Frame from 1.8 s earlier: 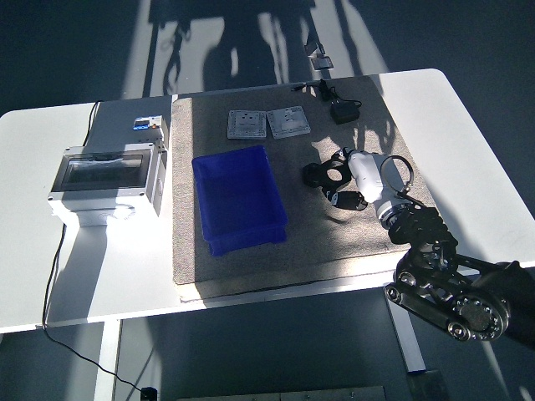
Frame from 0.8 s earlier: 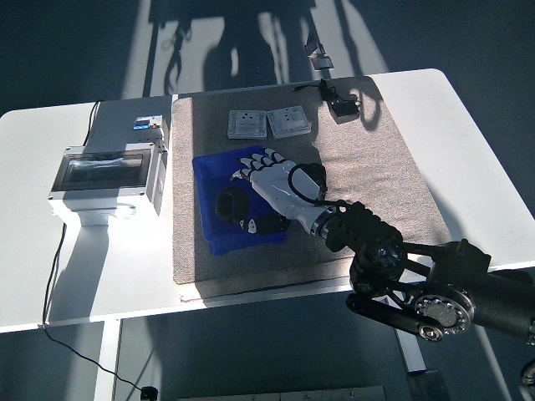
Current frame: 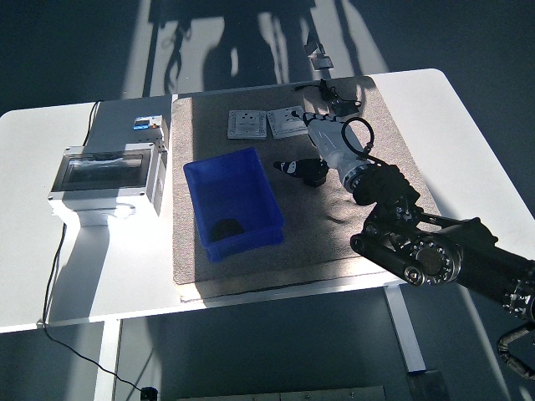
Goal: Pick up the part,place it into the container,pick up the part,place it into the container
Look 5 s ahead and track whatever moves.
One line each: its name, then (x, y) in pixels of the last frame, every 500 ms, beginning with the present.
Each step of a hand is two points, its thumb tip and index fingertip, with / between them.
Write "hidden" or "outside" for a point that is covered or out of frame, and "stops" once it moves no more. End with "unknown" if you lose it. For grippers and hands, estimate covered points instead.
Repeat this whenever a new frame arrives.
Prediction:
small black hex nut: (314, 175) (314, 175) (304, 186) (304, 196) (304, 199) (304, 200) (304, 200) (304, 200) (303, 192) (266, 147) hidden
five-fingered robot hand: (274, 165)/(292, 113) (293, 197)/(307, 152) (287, 209)/(297, 172) (292, 200)/(293, 180) (301, 172)/(297, 158) (295, 168)/(299, 133) (286, 212)/(300, 158) (286, 223)/(298, 177) (291, 203)/(297, 174) (261, 165)/(262, 129) (244, 207)/(233, 164)

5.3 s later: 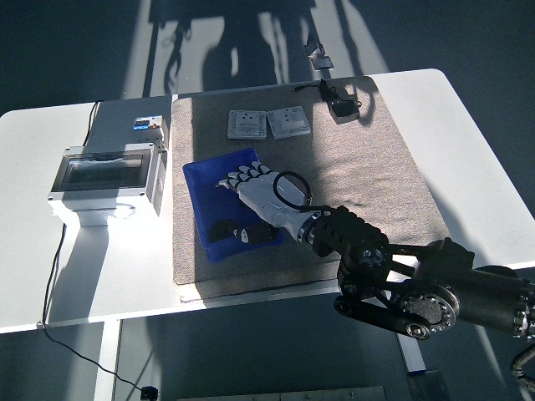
five-fingered robot hand: (233, 232)/(216, 185) (277, 170)/(288, 120) (419, 165)/(423, 156) (476, 161)/(458, 195) (487, 165)/(466, 197) (498, 178)/(470, 210) (505, 198)/(470, 231) (497, 185)/(461, 221) (479, 172)/(441, 202) (487, 170)/(447, 200) (493, 165)/(451, 195)

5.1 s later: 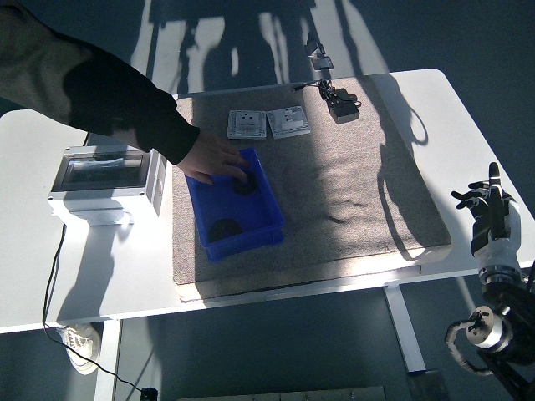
large black hex nut: (225, 233) (225, 233) (221, 231) (246, 215) (321, 214) stops
small black hex nut: (244, 183) (239, 195) hidden hidden (323, 188) (342, 174) (342, 174) (342, 174) (342, 174) (343, 174) (344, 159)
five-fingered robot hand: (494, 164)/(452, 194) (523, 151)/(478, 181) (533, 146)/(494, 175) (533, 144)/(507, 171) (518, 143)/(507, 165) (434, 125)/(441, 135) (362, 168)/(382, 122) (328, 169)/(334, 120) (338, 186)/(343, 150) (335, 187)/(338, 160) (334, 172)/(338, 148)
human hand: (211, 183)/(247, 180) (211, 209)/(237, 217) (207, 226)/(239, 233) (230, 212)/(262, 224) (290, 202)/(321, 209) (220, 182)/(241, 190) (171, 184)/(194, 200) outside outside outside outside

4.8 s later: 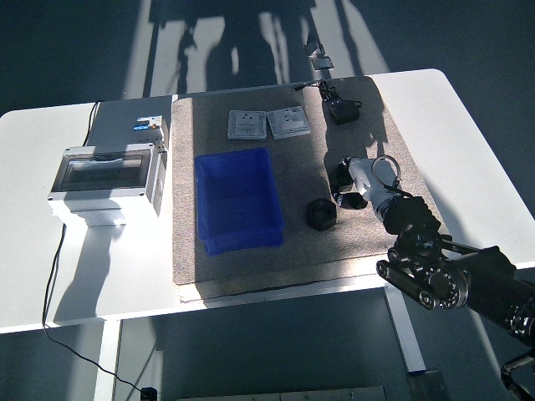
large black hex nut: (321, 214) (321, 214) (321, 214) (321, 214) hidden (321, 214) (321, 214) (310, 195) (263, 154) (239, 193) (256, 203)
small black hex nut: (344, 175) (345, 134) (250, 186) (231, 216) (236, 223) (238, 220) (238, 220) (238, 220) (238, 220) (237, 220) (231, 220)
five-fingered robot hand: (334, 189)/(339, 165) (334, 148)/(337, 123) (245, 204)/(237, 173) (238, 222)/(224, 184) (266, 218)/(260, 170) (309, 230)/(312, 179) (316, 230)/(319, 184) (307, 212)/(313, 174) (260, 179)/(264, 134) (233, 213)/(233, 170) (245, 212)/(246, 166)

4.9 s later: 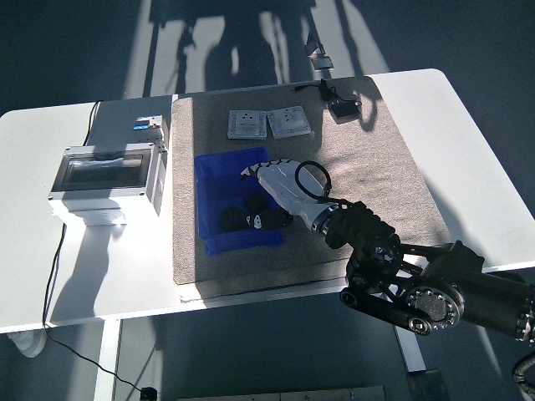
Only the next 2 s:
large black hex nut: (258, 205) (247, 199) stops
five-fingered robot hand: (243, 219)/(241, 176) (252, 186)/(265, 124) (371, 156)/(404, 124) (395, 158)/(425, 134) (440, 136)/(453, 139)

